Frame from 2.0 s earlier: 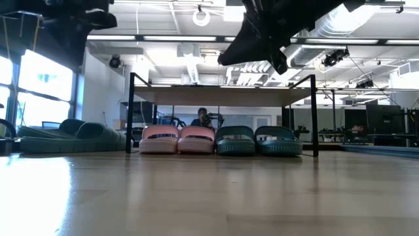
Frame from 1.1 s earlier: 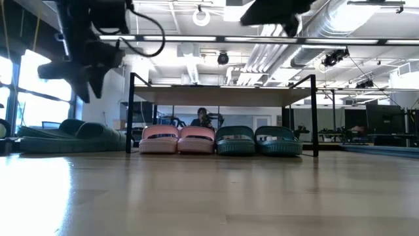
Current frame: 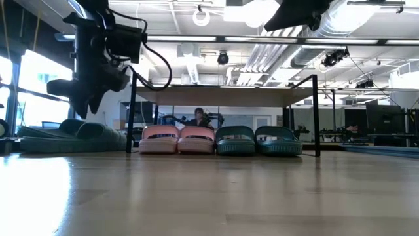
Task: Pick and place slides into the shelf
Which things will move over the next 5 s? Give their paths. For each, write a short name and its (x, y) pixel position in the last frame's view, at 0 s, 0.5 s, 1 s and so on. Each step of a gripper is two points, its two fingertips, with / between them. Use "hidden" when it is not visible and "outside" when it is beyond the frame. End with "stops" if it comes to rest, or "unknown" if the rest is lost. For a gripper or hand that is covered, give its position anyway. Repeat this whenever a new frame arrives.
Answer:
robot's left gripper: (91, 111)/(81, 116) (88, 110)/(79, 115) (90, 99)/(84, 105) (104, 100)/(99, 105) (87, 99)/(86, 105) (76, 110)/(74, 117) (72, 114)/(70, 120) (73, 110)/(72, 117) (75, 118)/(76, 125) stops
robot's right gripper: (265, 29)/(265, 29) (255, 61)/(255, 61) (255, 87)/(255, 87) (252, 96)/(252, 96) stops

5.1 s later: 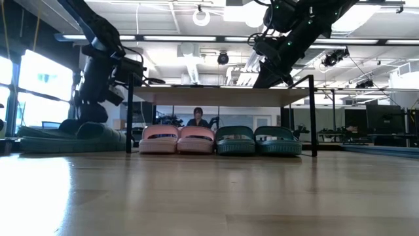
green slide sandal: (60, 134) (64, 134) (65, 134) (70, 121) (68, 104) (99, 69) (126, 32) (165, 31) (188, 50) (192, 63) (192, 72)
robot's left gripper: (76, 115)/(77, 124) (76, 117)/(77, 123) (77, 119)/(77, 119) (69, 105)/(69, 105) (63, 89)/(63, 89) (93, 62)/(93, 62) (120, 19)/(120, 19) (160, 16)/(160, 16) (184, 38)/(184, 38) (193, 52)/(193, 52) (189, 56)/(189, 56)
robot's right gripper: (252, 96)/(252, 96) (252, 96)/(252, 96) (253, 97)/(253, 97) (254, 98)/(254, 98) (254, 98)/(254, 98) (253, 97)/(253, 97) (250, 92)/(250, 92) (260, 77)/(260, 77) (289, 36)/(289, 36) (302, 32)/(302, 32) (302, 31)/(302, 31)

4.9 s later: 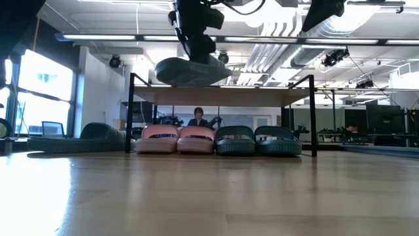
robot's left gripper: (190, 56)/(190, 56) (189, 62)/(189, 63) (189, 66)/(189, 67) (187, 66)/(189, 71) (181, 38)/(179, 44) (149, 10)/(143, 13) (105, 62)/(98, 67) (89, 98)/(84, 106) (85, 114)/(84, 122) (91, 119)/(91, 125) (92, 99)/(101, 95)
robot's right gripper: (302, 31)/(302, 31) (302, 31)/(302, 31) (302, 31)/(302, 31) (302, 31)/(302, 31) (302, 31)/(302, 31) (302, 31)/(302, 31) (301, 30)/(301, 30) (301, 30)/(301, 30) (301, 30)/(301, 30) (289, 30)/(289, 30) (287, 35)/(287, 35)

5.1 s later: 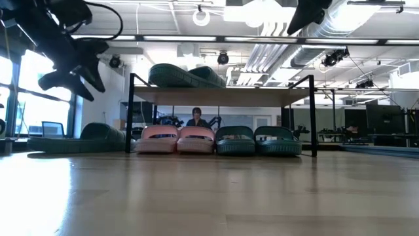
green slide sandal: (84, 140) (84, 140) (84, 140) (85, 140) (87, 140) (87, 131) (88, 110) (101, 75) (120, 34) (155, 18) (202, 18)
robot's left gripper: (91, 97)/(101, 91) (79, 111)/(94, 104) (89, 120)/(104, 115) (95, 124)/(110, 118) (102, 130)/(117, 124) (108, 128)/(111, 127) (107, 108)/(108, 108) (115, 56)/(115, 56) (125, 11)/(125, 11) outside outside
robot's right gripper: (288, 33)/(288, 33) (289, 31)/(289, 31) (289, 31)/(289, 31) (290, 31)/(290, 31) (290, 31)/(290, 31) (290, 31)/(290, 31) (290, 31)/(290, 31) (287, 30)/(287, 30) (289, 32)/(289, 32) (298, 37)/(298, 37) (328, 12)/(328, 12)

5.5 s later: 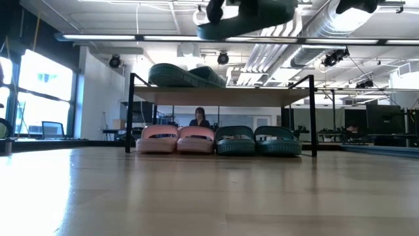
green slide sandal: (248, 18) (245, 52) (248, 67) (250, 66) (251, 64) (251, 65) (246, 72) (244, 77) stops
robot's left gripper: outside (263, 29)/(263, 29) (261, 42)/(261, 41) (264, 44)/(267, 41) (262, 47)/(271, 37) (265, 44)/(278, 30) (261, 55)/(275, 44) (256, 64)/(270, 56) (256, 69)/(270, 64) (253, 69)/(266, 67) (244, 60)/(255, 61)
robot's right gripper: (337, 13)/(337, 13) (336, 14)/(336, 14) (329, 23)/(329, 23) (326, 28)/(326, 28) stops

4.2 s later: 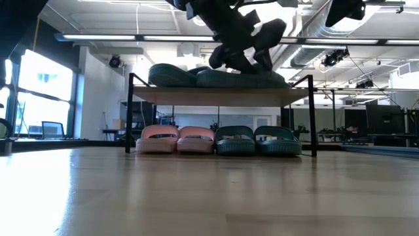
green slide sandal: (187, 77) (184, 77) (184, 77) (184, 77) (184, 77) (184, 77) (183, 76) (177, 70) (172, 66) (168, 67) (166, 70)
robot's left gripper: (255, 71)/(270, 67) (248, 61)/(259, 61) (242, 62)/(252, 63) (214, 32)/(206, 38) (198, 60)/(188, 64) (200, 69)/(193, 74) (197, 73)/(196, 73) (183, 71)/(183, 71) (171, 64)/(171, 64) (167, 63)/(167, 64) (164, 68)/(164, 68)
robot's right gripper: (327, 27)/(327, 27) (326, 27)/(326, 27) (326, 27)/(326, 27) (325, 29)/(325, 29) (320, 29)/(320, 29) stops

